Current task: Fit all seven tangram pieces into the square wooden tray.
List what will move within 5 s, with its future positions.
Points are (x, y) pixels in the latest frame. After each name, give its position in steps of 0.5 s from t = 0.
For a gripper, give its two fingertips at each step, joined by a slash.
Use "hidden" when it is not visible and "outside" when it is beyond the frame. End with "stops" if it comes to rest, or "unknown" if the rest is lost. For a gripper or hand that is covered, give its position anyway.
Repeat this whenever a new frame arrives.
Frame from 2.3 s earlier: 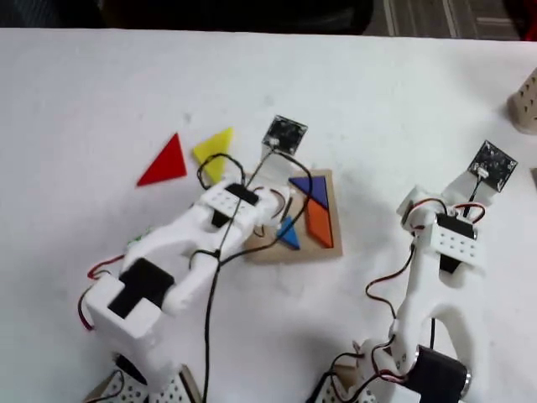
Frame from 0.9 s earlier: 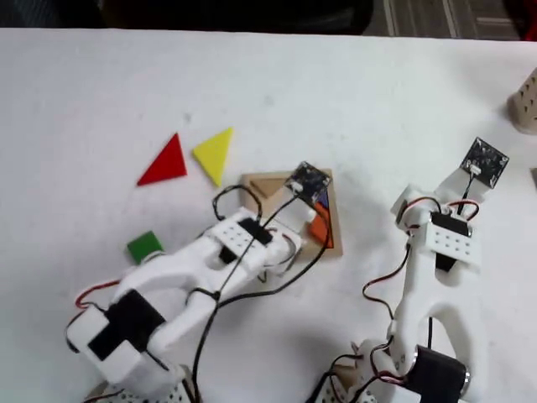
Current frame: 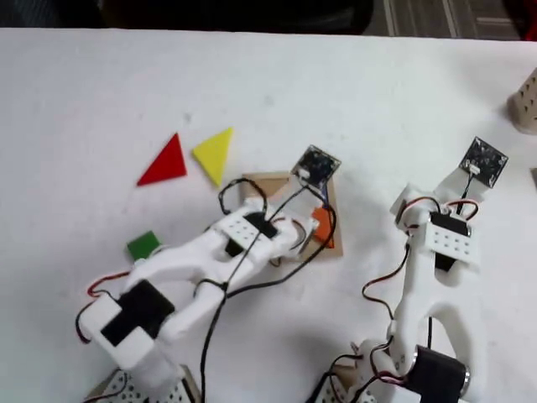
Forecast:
left gripper: (287, 227)/(294, 231) (284, 226)/(291, 230) (281, 224)/(288, 229) (279, 223)/(285, 228) (286, 226)/(292, 230) (291, 226)/(298, 230) (291, 224)/(298, 228) (292, 222)/(298, 226) (292, 219)/(299, 223) (219, 218)/(227, 220) (116, 223)/(125, 221)
right gripper: (413, 212)/(420, 216) (413, 212)/(420, 216) (413, 212)/(420, 216) (413, 212)/(420, 216) (413, 212)/(420, 216) (413, 212)/(420, 216) (413, 212)/(420, 216) (413, 212)/(420, 216) (413, 212)/(420, 216) (413, 212)/(420, 216) (386, 216)/(394, 219)

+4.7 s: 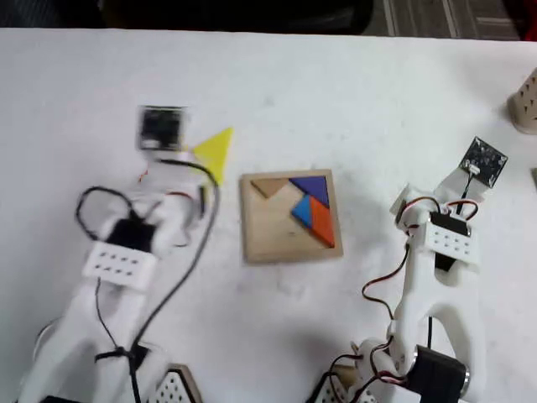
green square: hidden (145, 249) (145, 249) (145, 249) (145, 249) (145, 249) (150, 247) (167, 243) (184, 240) (196, 237) (214, 246)
left gripper: (174, 217)/(182, 217) (78, 227)/(87, 223) (39, 239)/(49, 231) (102, 246)/(134, 236) (124, 254)/(159, 247) (130, 253)/(162, 241) (136, 248)/(168, 239) (152, 241)/(184, 238) (169, 237)/(200, 236) (180, 233)/(210, 233) (200, 241)/(228, 246)
right gripper: (413, 212)/(420, 216) (368, 219)/(377, 221) (317, 228)/(326, 228) (347, 225)/(356, 226) stops

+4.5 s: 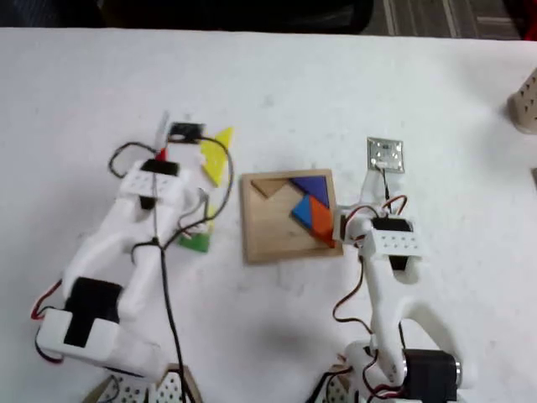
green square: (196, 237) (214, 246) (232, 256) (217, 246) hidden hidden hidden (277, 215) (277, 215) hidden hidden
left gripper: (180, 233)/(210, 233) (200, 241)/(228, 246) (220, 249)/(247, 259) (204, 239)/(232, 249) (219, 211)/(247, 219) (284, 209)/(312, 219) (285, 205)/(315, 212) (262, 198)/(292, 197) (248, 207)/(260, 211) (260, 214)/(270, 218) (271, 221)/(280, 225)
right gripper: (348, 225)/(357, 226) (351, 225)/(360, 226) (354, 225)/(362, 226) (357, 225)/(366, 226) (360, 225)/(368, 227) (368, 225)/(376, 227) stops

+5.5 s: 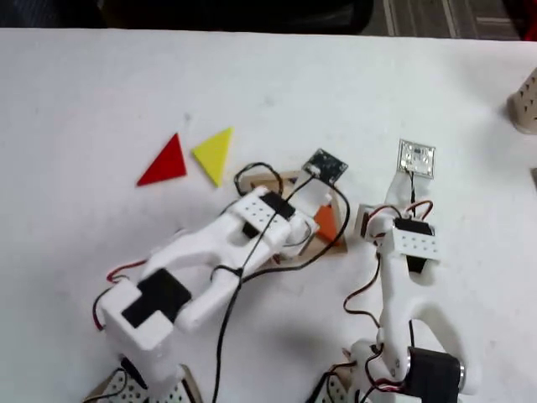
blue small triangle: hidden hidden (305, 210) (305, 211) (307, 216) (309, 222) stops
left gripper: (283, 228)/(290, 233) (280, 216)/(288, 220) (270, 205)/(277, 208) (273, 214)/(280, 217) (278, 214)/(286, 217) (284, 214)/(291, 217) (283, 213)/(290, 216) (257, 216)/(264, 219) (243, 222)/(250, 225) (255, 219)/(262, 222) (265, 217)/(273, 220)

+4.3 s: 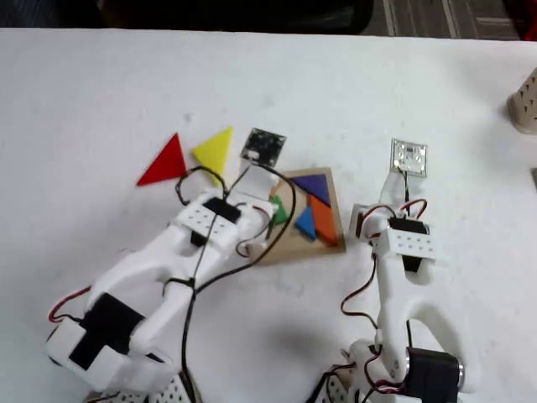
blue small triangle: (305, 223) (307, 223) (308, 223) (309, 223) (310, 225) (311, 226) hidden hidden (310, 208) stops
green square: (273, 212) hidden hidden hidden hidden hidden hidden hidden (296, 191) stops
left gripper: (251, 220)/(258, 222) (261, 218)/(269, 221) (271, 216)/(279, 219) (281, 214)/(289, 217) (285, 213)/(292, 216) (288, 213)/(296, 217) (291, 216)/(298, 220) (293, 219)/(301, 222) (287, 223)/(294, 226) (279, 211)/(287, 214) (280, 204)/(287, 207)

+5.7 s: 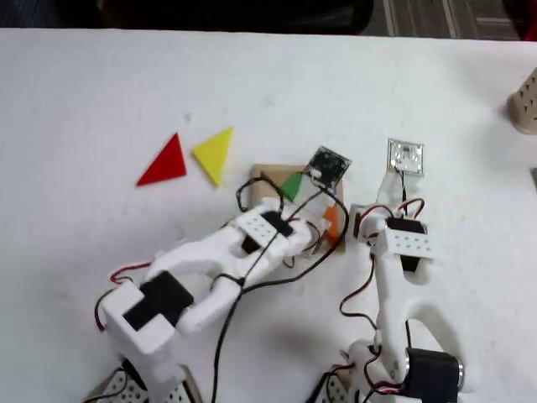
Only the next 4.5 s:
red large triangle: (166, 164) (166, 164) hidden (166, 164) (166, 164) (166, 164) (162, 165) (158, 179) (155, 197) (152, 214)
left gripper: (300, 226)/(306, 230) (299, 223)/(305, 228) (181, 177)/(191, 178) (151, 162)/(190, 157) (149, 159)/(186, 170) (151, 158)/(190, 173) (153, 153)/(182, 166) (151, 165)/(177, 178) (147, 182)/(175, 196) (143, 199)/(172, 215)

